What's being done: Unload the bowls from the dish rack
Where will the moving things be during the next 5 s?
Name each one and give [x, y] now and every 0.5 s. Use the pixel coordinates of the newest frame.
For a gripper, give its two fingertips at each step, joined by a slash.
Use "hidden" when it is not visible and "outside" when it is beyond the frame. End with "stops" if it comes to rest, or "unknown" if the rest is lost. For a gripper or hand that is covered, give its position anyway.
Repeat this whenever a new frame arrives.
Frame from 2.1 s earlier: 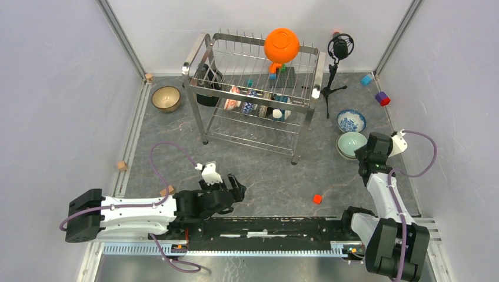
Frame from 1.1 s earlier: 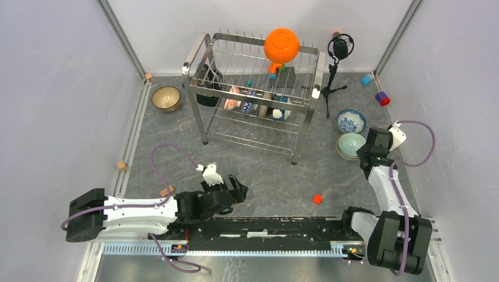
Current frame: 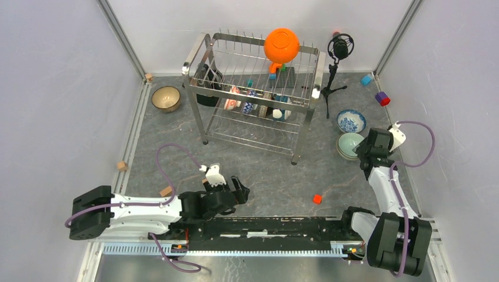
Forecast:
metal dish rack: [254, 95] [254, 95] [254, 95] [254, 95] [254, 95] [254, 95] [254, 95] [251, 96] [245, 98] [239, 100] [239, 100]
orange bowl with white inside: [281, 45] [281, 45] [281, 45] [281, 45] [281, 45] [281, 45] [281, 45] [280, 48] [278, 54] [275, 61] [274, 62]
teal and white bowl: [281, 108] [281, 108] [281, 108] [281, 108] [281, 108] [281, 108] [281, 108] [280, 110] [276, 115] [272, 120] [272, 120]
brown patterned bowl: [265, 105] [265, 105] [265, 105] [265, 105] [265, 105] [265, 105] [265, 105] [263, 107] [260, 110] [257, 113] [257, 113]
robot's left gripper: [230, 192]/[248, 189] [226, 189]/[243, 186] [209, 170]/[228, 167] [191, 149]/[215, 148] [203, 149]/[223, 145] [201, 154]/[219, 149] [201, 156]/[220, 152] [201, 157]/[220, 154] [216, 158]/[234, 160] [239, 160]/[255, 170] [253, 157]/[269, 172]
robot's right gripper: [362, 149]/[371, 157] [350, 118]/[362, 125] [312, 145]/[326, 144] [300, 155]/[313, 147] [296, 160]/[308, 151] [294, 154]/[307, 145] [287, 146]/[302, 137] [286, 141]/[297, 133] [274, 158]/[283, 147] [260, 171]/[269, 158] [279, 168]/[294, 155]

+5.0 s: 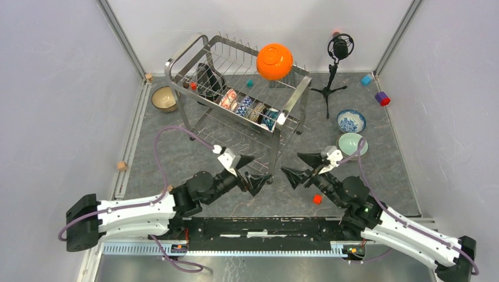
metal dish rack: [239, 100] [239, 100] [239, 100] [236, 101] [226, 106] [221, 109] [220, 109] [225, 110] [233, 112] [242, 113] [256, 111]
orange bowl with white inside: [274, 62] [274, 62] [274, 62] [273, 65] [264, 74] [258, 79] [257, 80] [262, 82] [271, 86] [281, 89] [295, 91]
teal and white bowl: [272, 120] [272, 120] [272, 120] [270, 124] [262, 134] [256, 139] [254, 139] [258, 141] [264, 145] [270, 148] [280, 148]
brown patterned bowl: [257, 113] [257, 113] [257, 113] [255, 116] [249, 123] [244, 126] [243, 127] [246, 128] [254, 131] [261, 134] [272, 134]
blue zigzag bowl: [244, 106] [244, 106] [244, 106] [242, 109] [237, 113] [233, 116] [232, 117] [237, 118] [244, 119] [252, 121] [265, 120]
red and white patterned bowl: [228, 100] [228, 100] [228, 100] [227, 102] [224, 104] [222, 105] [221, 105] [226, 106] [234, 107] [243, 108] [257, 107]
robot's left gripper: [255, 157]/[271, 173] [269, 148]/[286, 163] [276, 149]/[284, 155] [273, 153]/[278, 157] [251, 164]/[255, 168] [235, 169]/[239, 173] [233, 170]/[236, 174] [232, 171]/[236, 174] [237, 176]/[240, 179] [244, 177]/[247, 180] [248, 174]/[252, 178]
robot's right gripper: [281, 167]/[296, 154] [289, 166]/[305, 155] [291, 165]/[307, 156] [291, 164]/[308, 155] [295, 160]/[312, 151] [283, 158]/[302, 146] [272, 144]/[289, 132] [276, 136]/[278, 134] [284, 144]/[285, 142] [293, 150]/[294, 148] [302, 154]/[304, 152]

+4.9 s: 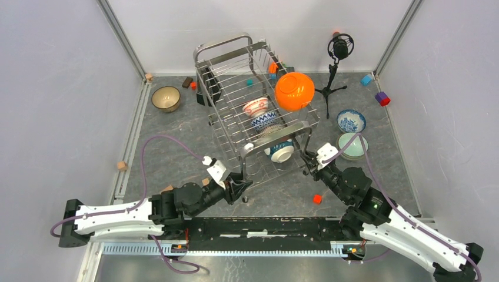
metal dish rack: [256, 111] [258, 107] [254, 104] [254, 104] [254, 104] [254, 104] [246, 104] [240, 104] stops
orange bowl with white inside: [295, 91] [296, 90] [292, 90] [292, 90] [292, 90] [292, 90] [283, 93] [277, 97] stops
teal and white bowl: [280, 149] [278, 146] [272, 145] [271, 145] [271, 145] [271, 145] [266, 148] [261, 150] stops
red and white patterned bowl: [256, 107] [264, 104] [269, 101] [269, 101] [269, 101] [269, 101] [268, 103] [267, 105] [267, 105] [267, 105] hidden
robot's left gripper: [248, 175]/[252, 178] [245, 163]/[250, 166] [221, 155]/[226, 155] [206, 161]/[227, 162] [208, 167]/[226, 169] [213, 168]/[228, 174] [234, 167]/[251, 176] [236, 163]/[253, 172] [255, 165]/[273, 180] [258, 156]/[274, 165] [267, 157]/[271, 159]
robot's right gripper: [301, 154]/[303, 152] [303, 153]/[304, 152] [283, 163]/[283, 163] [269, 169]/[272, 166] [284, 168]/[298, 153] [278, 166]/[292, 154] [260, 166]/[272, 154] [253, 175]/[264, 158] [280, 168]/[296, 153] [288, 161]/[307, 152] [299, 138]/[320, 136]

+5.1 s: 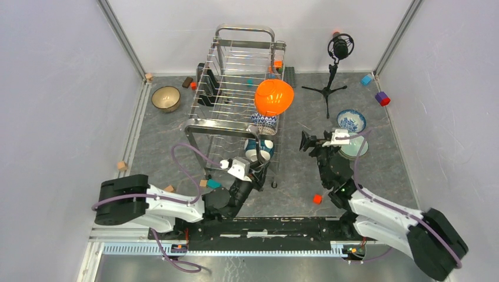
metal dish rack: [238, 105] [232, 104] [229, 105] [231, 107] [235, 109] [249, 110] [258, 110] [255, 108] [251, 106] stops
orange bowl with white inside: [274, 97] [265, 100] [260, 103] [257, 106] [256, 112] [255, 113] [250, 113] [240, 111] [230, 107] [228, 109] [230, 113]
teal and white bowl: [259, 150] [253, 151] [249, 153] [246, 155] [245, 158] [244, 155] [242, 152] [235, 150] [229, 146] [227, 147] [228, 150]
brown patterned bowl: [262, 134] [257, 136] [255, 139] [255, 141] [257, 146] [259, 148] [258, 149] [252, 148] [247, 146] [245, 148] [247, 151]
blue zigzag bowl: [264, 120] [262, 122] [261, 125] [263, 128] [268, 134] [274, 140] [275, 145] [270, 146] [266, 146] [264, 148] [266, 151]
red and white patterned bowl: hidden hidden hidden hidden [279, 121] [289, 131] [294, 139] [289, 143] [284, 145] [283, 148] [285, 149]
robot's left gripper: [265, 158]/[268, 159] [253, 160]/[257, 162] [247, 163]/[250, 165] [242, 164]/[245, 165] [232, 166]/[234, 167] [224, 160]/[226, 160] [213, 146]/[216, 146] [204, 141]/[207, 141] [197, 134]/[201, 133] [195, 134]/[199, 133] [195, 150]/[210, 145]
robot's right gripper: [303, 131]/[323, 130] [279, 98]/[298, 94] [268, 84]/[286, 78] [272, 81]/[278, 78] [291, 95]/[297, 93] [313, 115]/[319, 115] [314, 126]/[320, 126] [308, 136]/[314, 135] [302, 140]/[308, 139] [298, 146]/[306, 144] [291, 164]/[306, 156]

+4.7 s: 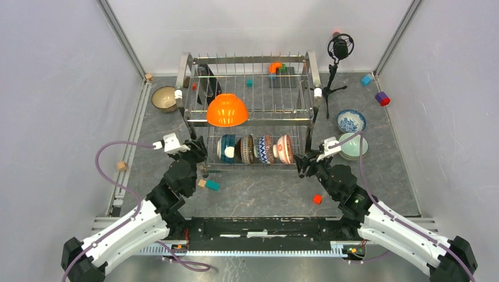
orange bowl with white inside: [227, 111] [231, 115] [235, 118] [232, 115] [228, 111] [226, 107] stops
robot's left gripper: [193, 139]/[202, 136] [197, 152]/[212, 148] [199, 153]/[212, 150] [201, 152]/[210, 150] [206, 143]/[211, 142] [202, 136]/[207, 134] [194, 146]/[208, 142] [218, 137]/[220, 135] [221, 124]/[218, 122] [218, 116]/[215, 115] [222, 114]/[220, 112]
robot's right gripper: [293, 154]/[305, 150] [293, 165]/[308, 157] [296, 163]/[312, 156] stops

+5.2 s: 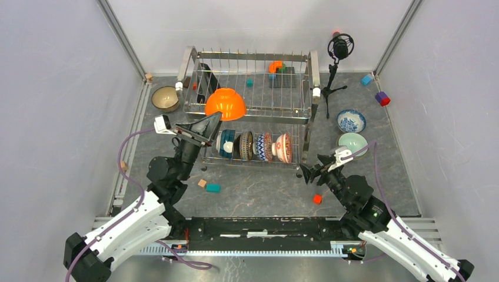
orange bowl with white inside: [225, 104] [225, 104] [225, 100] [227, 93] [223, 83] [220, 99] hidden hidden [250, 191] [251, 203] [251, 212]
robot's left gripper: [222, 112]/[220, 111] [222, 109]/[220, 109] [225, 105]/[225, 105] [228, 97]/[228, 97] [220, 80]/[219, 80] [229, 109]/[229, 109] [251, 150]/[252, 150] [257, 182]/[257, 183] [256, 202]/[257, 203] [243, 220]/[243, 221] [239, 221]/[239, 222]
robot's right gripper: [300, 163]/[316, 155] [300, 163]/[316, 155] [300, 163]/[317, 155] [301, 162]/[317, 155] [301, 163]/[317, 155] [301, 163]/[317, 156] [302, 165]/[318, 159] [301, 167]/[318, 161] [298, 174]/[314, 167] [293, 182]/[308, 171] [284, 193]/[295, 181]

